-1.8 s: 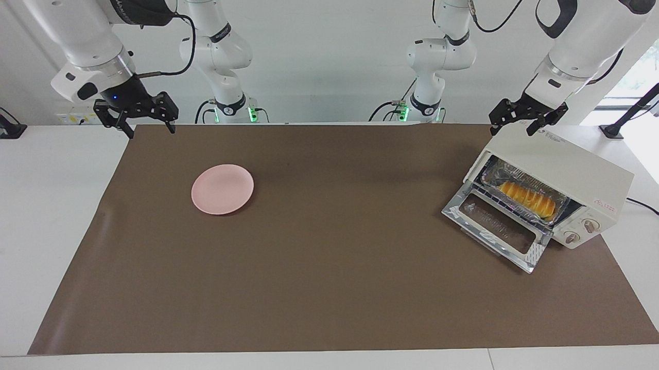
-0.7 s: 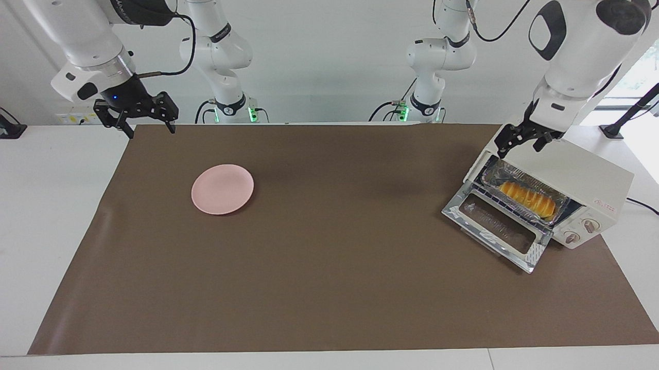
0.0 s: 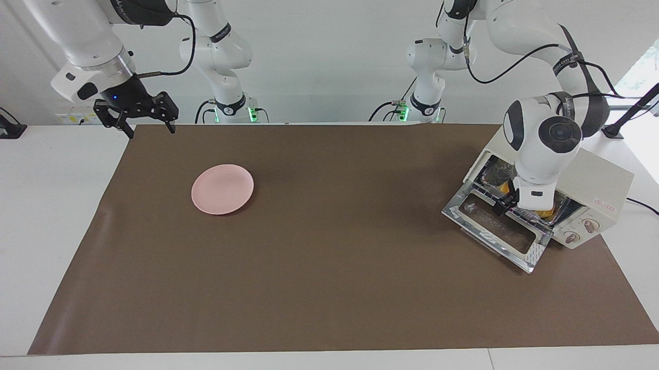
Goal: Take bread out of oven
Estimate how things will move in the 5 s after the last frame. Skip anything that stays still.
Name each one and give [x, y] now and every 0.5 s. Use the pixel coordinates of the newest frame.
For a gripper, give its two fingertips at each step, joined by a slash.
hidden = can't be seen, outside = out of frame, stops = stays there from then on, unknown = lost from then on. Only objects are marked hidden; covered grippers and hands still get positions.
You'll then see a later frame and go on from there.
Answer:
aluminium foil tray: [523, 192] [522, 194] [518, 199] [486, 218] [400, 211] [380, 216] stops
yellow ridged bread loaf: [527, 199] [527, 201] [521, 207] [485, 224] [392, 220] [374, 223] stops
robot's left gripper: [503, 213]/[527, 195] [495, 216]/[515, 198] [500, 210]/[505, 205] [457, 219]/[457, 219] [371, 209]/[371, 209] [358, 214]/[360, 214] [383, 214]/[410, 211] [465, 156]/[497, 148] [497, 129]/[528, 122] [487, 137]/[519, 131] [485, 136]/[516, 131]
robot's right gripper: [133, 135]/[172, 131] [133, 135]/[172, 131] [133, 135]/[172, 131] [133, 135]/[172, 131] [133, 135]/[172, 131] [128, 134]/[166, 130] [133, 131]/[170, 127] [195, 152]/[230, 149] [269, 181]/[300, 185] [320, 197]/[348, 205] [327, 207]/[355, 214]

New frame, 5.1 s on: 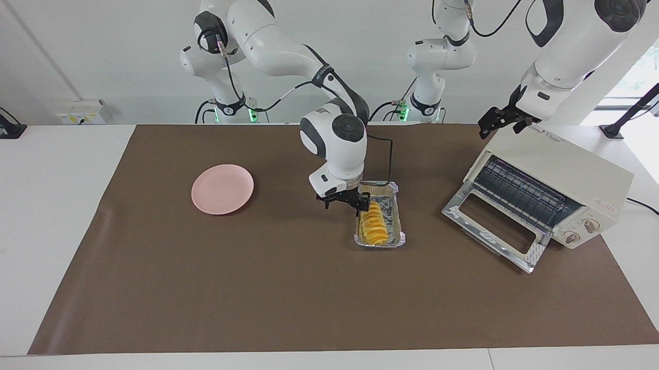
aluminium foil tray: [378, 215] [378, 215] [376, 215] [366, 215] [331, 229] [269, 251] [241, 270] [236, 271] stops
yellow ridged bread loaf: [373, 222] [373, 222] [370, 222] [360, 224] [323, 237] [264, 261] [237, 279] stops
robot's right gripper: [329, 208]/[357, 215] [337, 211]/[366, 213] [339, 214]/[356, 215] [346, 212]/[346, 212] [308, 220]/[308, 220] [246, 246]/[246, 246] [214, 267]/[215, 267] [212, 270]/[217, 269] [195, 254]/[225, 249] [207, 254]/[241, 248] [216, 266]/[249, 260]

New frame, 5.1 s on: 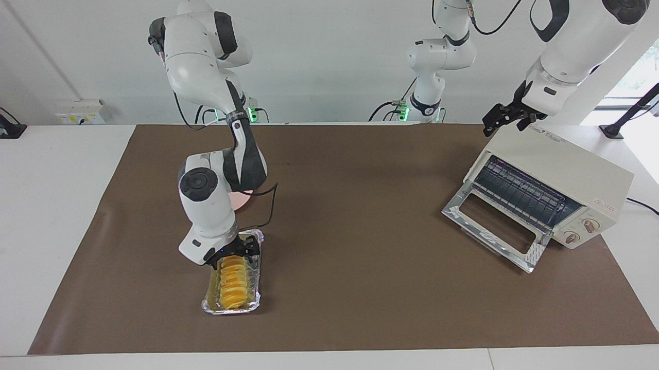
yellow ridged bread loaf: [234, 281] [234, 281] [236, 284] [233, 280] [227, 261] [221, 210] [232, 186] stops
robot's right gripper: [217, 267]/[249, 261] [221, 272]/[252, 267] [233, 275]/[242, 273] [232, 269]/[235, 268] [225, 248]/[228, 248] [218, 195]/[221, 195] [226, 170]/[229, 170] [235, 174]/[238, 174] [233, 178]/[235, 178] [227, 179]/[238, 178] [215, 177]/[243, 174]

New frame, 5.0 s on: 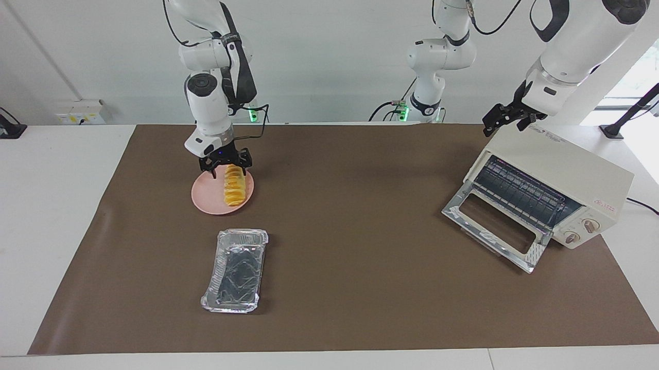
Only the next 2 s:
robot's right gripper: [216, 177]/[243, 174] [180, 178]/[213, 174] [152, 151]/[187, 145] [128, 136]/[166, 131] [131, 141]/[169, 136]

